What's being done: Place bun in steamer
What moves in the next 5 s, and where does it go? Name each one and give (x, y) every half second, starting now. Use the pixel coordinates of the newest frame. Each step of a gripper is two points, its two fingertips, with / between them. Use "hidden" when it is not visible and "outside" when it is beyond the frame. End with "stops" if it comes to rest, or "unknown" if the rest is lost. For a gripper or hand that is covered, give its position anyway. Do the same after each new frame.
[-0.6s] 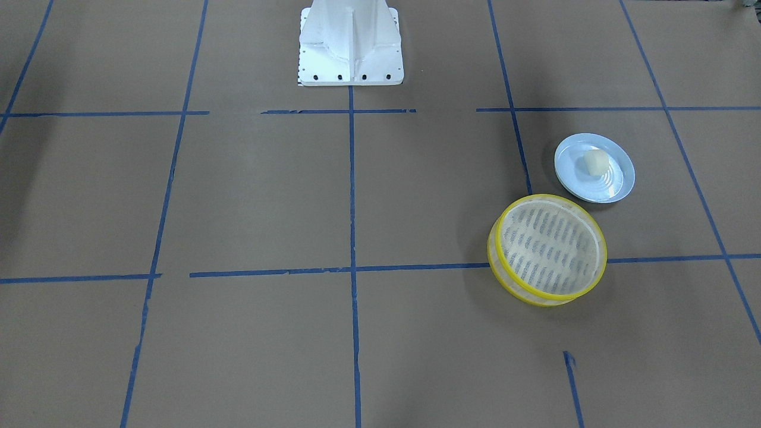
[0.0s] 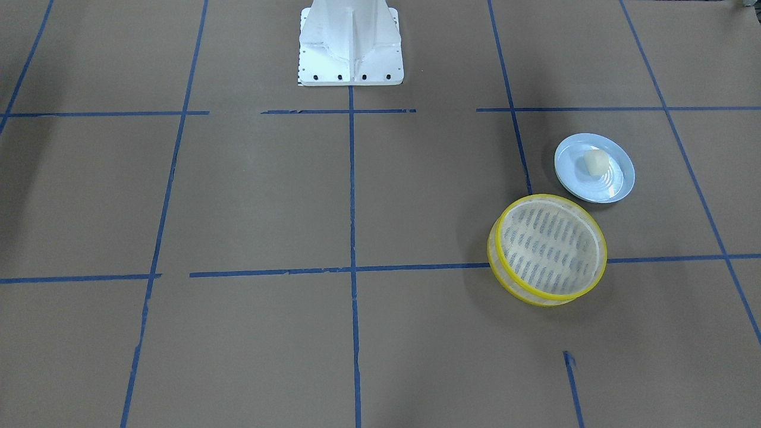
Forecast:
white bun: (596, 162) (596, 162) (596, 162) (596, 162) (596, 162) (596, 162) (596, 162) (592, 163) (586, 180) (580, 200) (568, 224)
robot's left gripper: outside outside (746, 161)/(706, 156) (653, 166)/(620, 165) (616, 166)/(584, 166) (603, 166)/(572, 167) (600, 166)/(572, 166) (591, 166)/(579, 166) (584, 162)/(576, 162) (580, 201)/(571, 201) (555, 229)/(546, 230)

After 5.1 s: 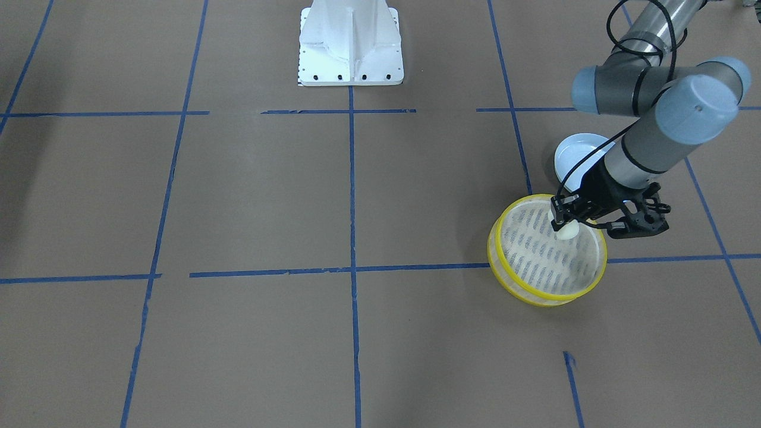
white bun: (566, 227) (550, 230) (544, 232) stops
robot's left gripper: (552, 230)/(543, 231) (546, 232)/(536, 233) (546, 235)/(536, 236) (548, 238)/(537, 239) (554, 239)/(536, 241) (570, 242)/(542, 245) (663, 238)/(622, 238) outside/(751, 181) outside outside outside

